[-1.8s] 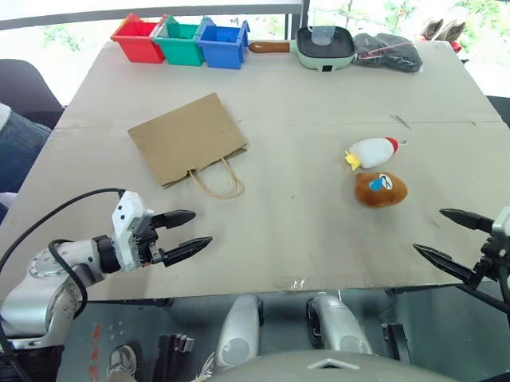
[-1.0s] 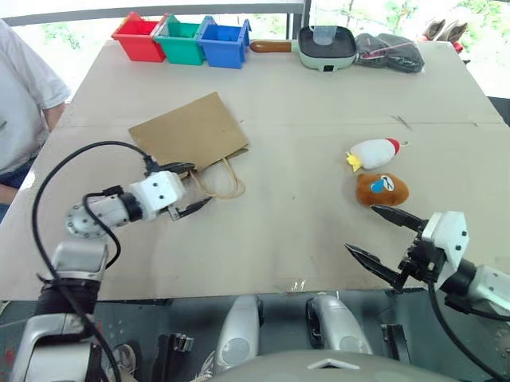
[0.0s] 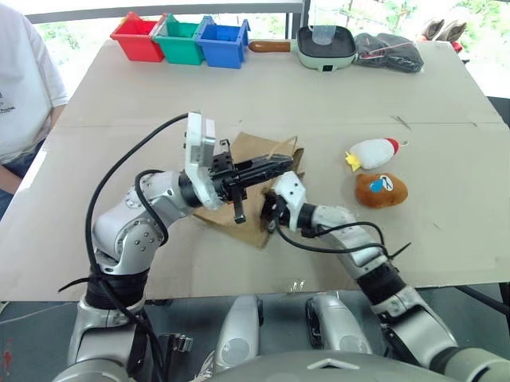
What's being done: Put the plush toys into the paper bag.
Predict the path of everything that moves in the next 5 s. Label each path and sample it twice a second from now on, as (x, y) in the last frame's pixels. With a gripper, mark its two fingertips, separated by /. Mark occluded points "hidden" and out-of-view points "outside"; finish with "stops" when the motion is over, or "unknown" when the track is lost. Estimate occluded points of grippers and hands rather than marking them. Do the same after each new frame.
brown paper bag: (249, 189) (231, 173) (232, 158) (240, 159) (250, 163) (260, 168) (254, 174) (244, 174) (247, 169) (240, 173) (230, 180)
brown bear plush toy: (381, 189) (370, 187) (374, 189) (377, 187) (349, 183) (313, 177) (274, 177) (254, 178) (255, 173) hidden hidden
white chicken plush toy: (372, 153) (360, 152) (364, 154) (367, 152) (367, 151) (367, 152) (369, 152) (366, 153) (361, 156) (293, 169) hidden
left gripper: (292, 158)/(293, 162) (237, 85)/(239, 88) (218, 56)/(220, 60) (253, 96)/(256, 99) (274, 107)/(276, 110) (290, 109)/(292, 113) (275, 113)/(277, 116) (254, 107)/(256, 110) (252, 99)/(254, 102) (266, 102)/(269, 105) (268, 110)/(270, 113)
right gripper: (261, 196)/(260, 203) (237, 189)/(237, 197) (237, 184)/(236, 194) (319, 161)/(294, 184) (318, 159)/(298, 180) (296, 163)/(288, 177) (277, 161)/(269, 188) (330, 148)/(320, 172) (368, 144)/(360, 156) (291, 160)/(285, 172) (238, 175)/(233, 188)

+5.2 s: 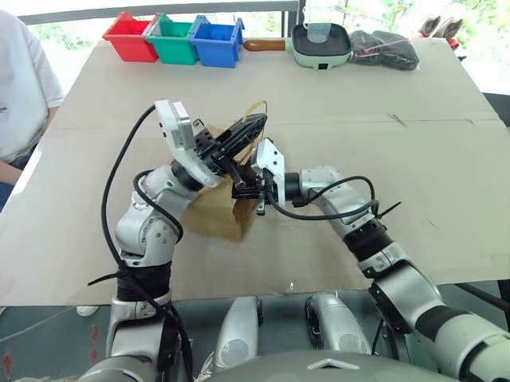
brown paper bag: (226, 183) (221, 181) (249, 168) (292, 158) (258, 186) (260, 186) (275, 185) (293, 184) (303, 181) (294, 173) (298, 173)
brown bear plush toy: hidden hidden hidden hidden (269, 189) (269, 188) (277, 191) (287, 196) (294, 198) hidden hidden
white chicken plush toy: hidden hidden hidden (307, 130) (250, 170) (251, 170) (273, 170) (299, 170) (314, 168) (302, 157) hidden
left gripper: (265, 114)/(267, 117) (261, 113)/(264, 116) (265, 71)/(268, 74) (234, 63)/(237, 66) (227, 118)/(229, 121) (224, 115)/(226, 118) (223, 125)/(224, 133) (224, 139)/(223, 154) (232, 163)/(234, 184) (246, 174)/(259, 203) (256, 173)/(267, 185)
right gripper: (228, 180)/(224, 193) (234, 174)/(229, 193) (320, 158)/(303, 183) (389, 158)/(363, 173) (339, 159)/(321, 172) (268, 130)/(250, 146) (293, 116)/(283, 132) (339, 129)/(331, 150) (364, 152)/(357, 174) (292, 187)/(289, 195) (313, 192)/(306, 206)

